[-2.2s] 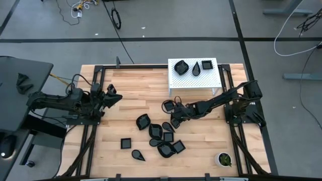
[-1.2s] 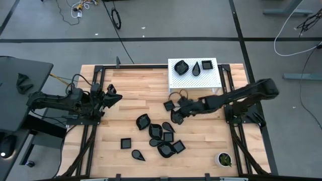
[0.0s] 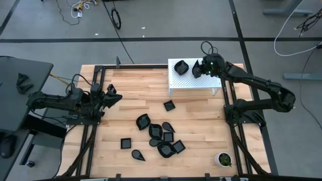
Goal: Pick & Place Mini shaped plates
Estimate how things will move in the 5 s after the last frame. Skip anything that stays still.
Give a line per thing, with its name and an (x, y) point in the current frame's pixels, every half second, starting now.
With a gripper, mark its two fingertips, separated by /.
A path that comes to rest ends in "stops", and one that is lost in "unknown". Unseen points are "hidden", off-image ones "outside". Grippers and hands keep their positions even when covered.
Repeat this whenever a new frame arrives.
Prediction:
robot's right gripper: (198, 66)/(198, 66) (197, 65)/(198, 64) (190, 71)/(191, 70) (192, 69)/(193, 69) (191, 73)/(192, 73) (195, 67)/(196, 67) (197, 70)/(198, 70) (194, 70)/(194, 70) (194, 69)/(195, 69) (192, 65)/(193, 65) (178, 111)/(178, 110)

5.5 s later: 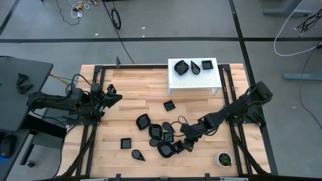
black square plate: (179, 147) (178, 147) (177, 148) (177, 149) (177, 149) (190, 113) (204, 77) (209, 62) (208, 63) stops
robot's right gripper: (184, 146)/(185, 143) (179, 146)/(181, 143) (178, 145)/(179, 143) (179, 147)/(180, 143) (179, 146)/(179, 145) (184, 125)/(185, 124) (211, 65)/(211, 65) (212, 61)/(212, 61) (210, 61)/(211, 61) (207, 59)/(211, 58) (190, 66)/(192, 65)

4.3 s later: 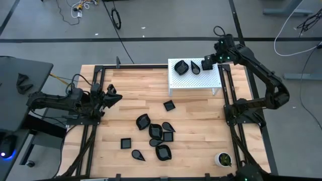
robot's right gripper: (209, 60)/(212, 59) (201, 62)/(204, 61) (173, 88)/(173, 87) (159, 119)/(159, 116) (153, 125)/(153, 119) (154, 125)/(154, 121) (155, 127)/(155, 125) (154, 121)/(154, 121) (154, 119)/(154, 118) (154, 126)/(154, 123) (152, 122)/(153, 119)

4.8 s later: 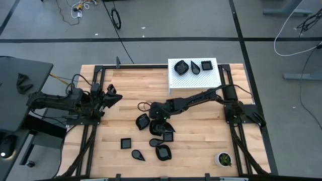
black leaf-shaped plate: (156, 128) (156, 128) (156, 128) (156, 128) (157, 128) (158, 106) (176, 70) (181, 65) (182, 68) stops
robot's right gripper: (153, 125)/(153, 123) (155, 123)/(156, 118) (155, 123)/(155, 120) (154, 125)/(155, 121) (154, 123)/(154, 122) (158, 103)/(158, 103) (180, 60)/(180, 60) (185, 59)/(185, 59) (184, 60)/(186, 59) (173, 74)/(176, 69) (163, 120)/(162, 115)

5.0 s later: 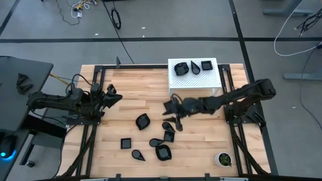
black square plate: (169, 106) (169, 106) (169, 106) (169, 106) (169, 115) (188, 95) (206, 68) (205, 68) hidden hidden hidden
robot's right gripper: (163, 120)/(162, 115) (168, 121)/(170, 116) (169, 112)/(170, 107) (170, 112)/(170, 108) (169, 117)/(169, 116) (182, 104)/(182, 104) (206, 74)/(206, 74) (206, 69)/(206, 68) (206, 70)/(206, 69) (206, 71)/(207, 66) (206, 68)/(208, 63)

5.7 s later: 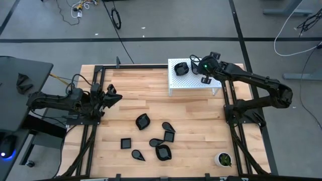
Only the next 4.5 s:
robot's right gripper: (205, 67)/(206, 62) (211, 70)/(213, 68) (210, 72)/(210, 72) (206, 68)/(206, 68) (192, 76)/(192, 76) (166, 119)/(166, 118) (174, 134)/(174, 133) (172, 122)/(172, 122) (171, 125)/(172, 125) (168, 125)/(172, 122)

